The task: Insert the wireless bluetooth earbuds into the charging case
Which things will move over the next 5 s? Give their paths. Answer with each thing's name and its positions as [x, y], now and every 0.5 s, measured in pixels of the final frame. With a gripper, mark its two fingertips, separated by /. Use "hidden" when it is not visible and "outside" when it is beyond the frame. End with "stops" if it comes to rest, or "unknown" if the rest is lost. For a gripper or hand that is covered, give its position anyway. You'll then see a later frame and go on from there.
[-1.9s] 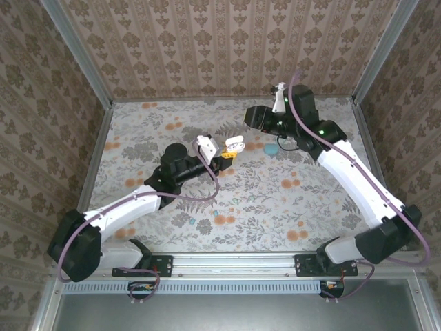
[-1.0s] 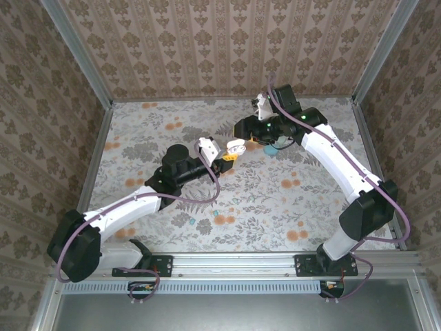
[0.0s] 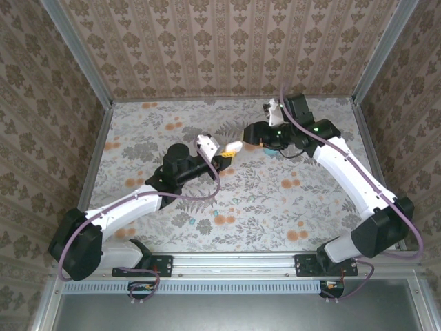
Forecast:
white charging case: [234, 148] [220, 151] [207, 154] stops
robot's left gripper: [230, 148]/[233, 152] [211, 146]/[214, 147] [206, 158]/[209, 158] [203, 158]/[206, 157] [205, 157]/[209, 155] [199, 158]/[207, 155] [187, 149]/[196, 147] [172, 148]/[186, 147] [169, 150]/[187, 149] stops
robot's right gripper: [244, 137]/[255, 141] [269, 126]/[280, 133] [267, 130]/[277, 138] [258, 134]/[268, 143] [255, 137]/[265, 146] [256, 139]/[265, 148] [263, 146]/[275, 152] [262, 138]/[275, 140] [261, 141]/[274, 142] [260, 149]/[273, 149] [263, 154]/[275, 154]

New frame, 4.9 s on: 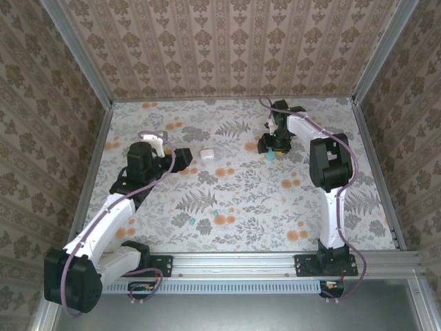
blue charging case: [270, 154] [270, 154] [270, 154] [258, 149] [242, 141] [237, 142] [236, 143] [237, 143] [233, 141] [226, 135] [226, 132]
robot's left gripper: [172, 151]/[189, 150] [172, 151]/[189, 150] [172, 151]/[189, 150] [173, 150]/[190, 149] [198, 139]/[214, 140] [219, 137]/[232, 140] [226, 137]/[233, 138] [229, 138]/[235, 139] [231, 137]/[234, 137] [219, 132]/[222, 130] [221, 129]/[223, 127]
robot's right gripper: [262, 153]/[275, 154] [263, 159]/[276, 158] [264, 157]/[275, 155] [263, 157]/[271, 154] [239, 147]/[245, 141] [231, 148]/[236, 139] [230, 149]/[235, 140] [230, 149]/[235, 140] [232, 149]/[240, 137] [241, 148]/[249, 134] [229, 141]/[236, 125]

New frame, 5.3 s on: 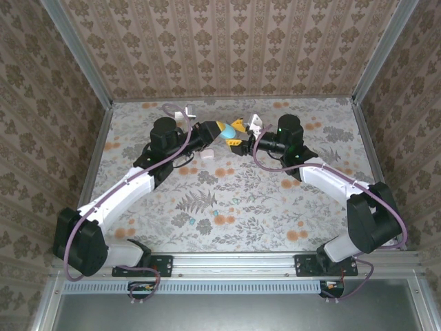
blue charging case: [227, 131] [228, 131] [228, 131] [227, 135] [224, 143] stops
robot's left gripper: [222, 129]/[224, 127] [222, 129]/[224, 127] [222, 128]/[224, 126] [217, 130]/[225, 127] [216, 136]/[225, 152] [220, 144]/[224, 153] stops
robot's right gripper: [226, 140]/[231, 126] [226, 138]/[231, 124] [226, 137]/[231, 125] [226, 142]/[228, 133] [227, 150]/[227, 143] stops

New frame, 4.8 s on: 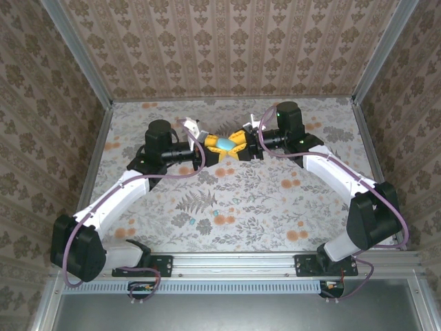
blue charging case: [225, 145] [225, 145] [225, 145] [226, 145] [225, 145] [227, 143] [226, 143] [223, 141] [223, 135] stops
robot's left gripper: [223, 144]/[226, 152] [223, 143]/[226, 153] [223, 144]/[226, 153] [224, 144]/[226, 152] [223, 144]/[226, 150] [223, 142]/[226, 149] [225, 145]/[228, 152] [219, 139]/[223, 146] [219, 135]/[223, 142] [220, 132]/[224, 139] [220, 130]/[226, 139]
robot's right gripper: [228, 152]/[228, 144] [228, 152]/[228, 144] [228, 152]/[228, 144] [229, 153]/[228, 141] [230, 150]/[231, 137] [230, 147]/[233, 136] [230, 133]/[235, 124] [233, 126]/[239, 121] [231, 122]/[235, 127] [224, 130]/[227, 137] [225, 130]/[226, 134]

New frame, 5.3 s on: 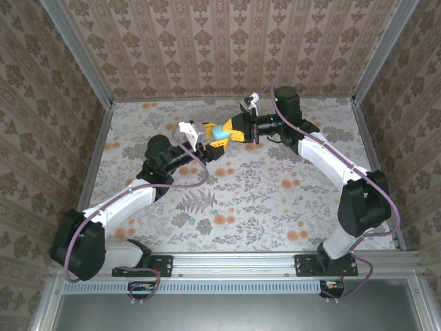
robot's left gripper: [220, 128]/[228, 140] [220, 127]/[227, 137] [220, 126]/[228, 137] [221, 127]/[227, 135] [223, 131]/[228, 138] [226, 134]/[230, 142] [227, 135]/[231, 142] [227, 134]/[231, 142] [229, 137]/[233, 145] [226, 134]/[230, 142] [217, 133]/[222, 140]
robot's right gripper: [223, 130]/[225, 134] [223, 127]/[224, 131] [223, 127]/[224, 131] [223, 127]/[224, 131] [232, 124]/[236, 128] [237, 140]/[242, 131] [235, 142]/[241, 133] [235, 141]/[242, 132] [233, 128]/[241, 123] [235, 125]/[243, 120] [244, 130]/[250, 129]

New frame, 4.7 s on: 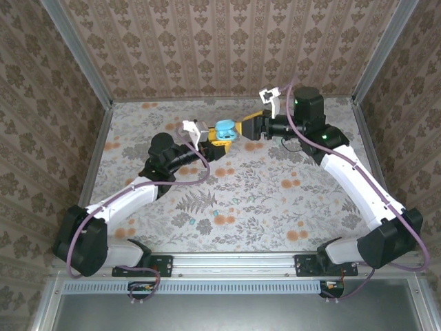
blue charging case: [226, 130] [203, 134] [181, 138] [168, 139] stops
blue earbud: [216, 213] [216, 213] [216, 213] [216, 213] [216, 213] hidden hidden hidden hidden [227, 204] [227, 204]
robot's left gripper: [226, 134]/[230, 141] [204, 135]/[210, 141] [179, 139]/[186, 145] [166, 142]/[173, 147] stops
robot's right gripper: [237, 125]/[244, 120] [241, 148]/[247, 150] [217, 200]/[224, 200] [209, 208]/[218, 206] [210, 210]/[217, 207] [215, 219]/[221, 216] [216, 221]/[224, 218] [214, 222]/[223, 218] [220, 214]/[227, 211] [224, 204]/[233, 201] [221, 200]/[230, 197]

